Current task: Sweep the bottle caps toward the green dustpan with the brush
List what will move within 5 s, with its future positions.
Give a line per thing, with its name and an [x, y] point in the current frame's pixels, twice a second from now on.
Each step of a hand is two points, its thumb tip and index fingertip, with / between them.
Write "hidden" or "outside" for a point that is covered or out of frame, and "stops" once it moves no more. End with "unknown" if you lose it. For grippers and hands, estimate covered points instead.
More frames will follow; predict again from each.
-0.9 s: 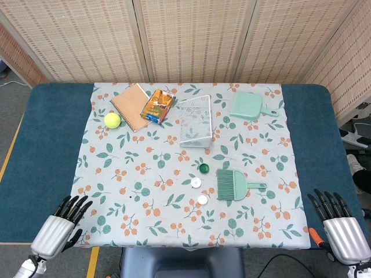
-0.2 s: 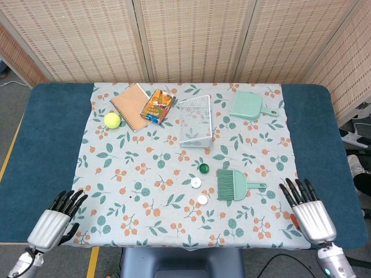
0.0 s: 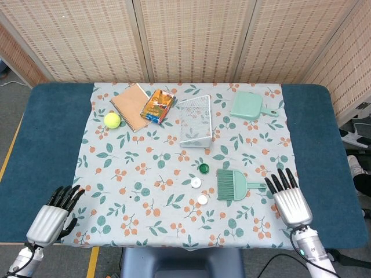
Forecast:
green hand brush: [238, 185] [238, 185] [238, 185] [238, 185] [237, 184] [239, 182] [225, 187] [201, 193] [199, 191] [207, 186] [227, 178]
right robot hand: [275, 204]/[266, 178] [262, 193]/[256, 175] [256, 189]/[251, 175] [255, 188]/[250, 176] [254, 188]/[249, 176] [257, 185]/[253, 173] [246, 188]/[238, 175] [222, 187]/[225, 176] [218, 184]/[216, 175] [227, 178]/[225, 170] [246, 170]/[245, 164]

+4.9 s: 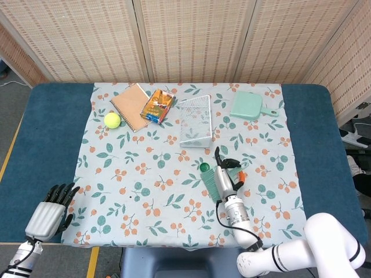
green hand brush: [221, 180] [250, 171] [284, 165] [277, 163] [243, 168] [219, 171] [202, 172] [209, 168] [234, 161] [265, 155] [296, 149]
left robot hand: [72, 214]/[79, 186] [74, 215]/[82, 188] [76, 217]/[85, 191] [76, 217]/[86, 191] [75, 216]/[83, 189] [73, 215]/[81, 188] [72, 215]/[80, 188] [72, 215]/[80, 188] [74, 217]/[83, 189] [77, 218]/[87, 192] [79, 220]/[89, 193]
right robot hand: [241, 172]/[239, 165] [270, 163]/[267, 159] [301, 159]/[299, 155] [291, 160]/[292, 155] [264, 159]/[266, 153] [239, 161]/[242, 154] [221, 162]/[224, 155] [228, 159]/[231, 153] [253, 157]/[253, 152] [282, 153]/[282, 148] [313, 149]/[312, 144]

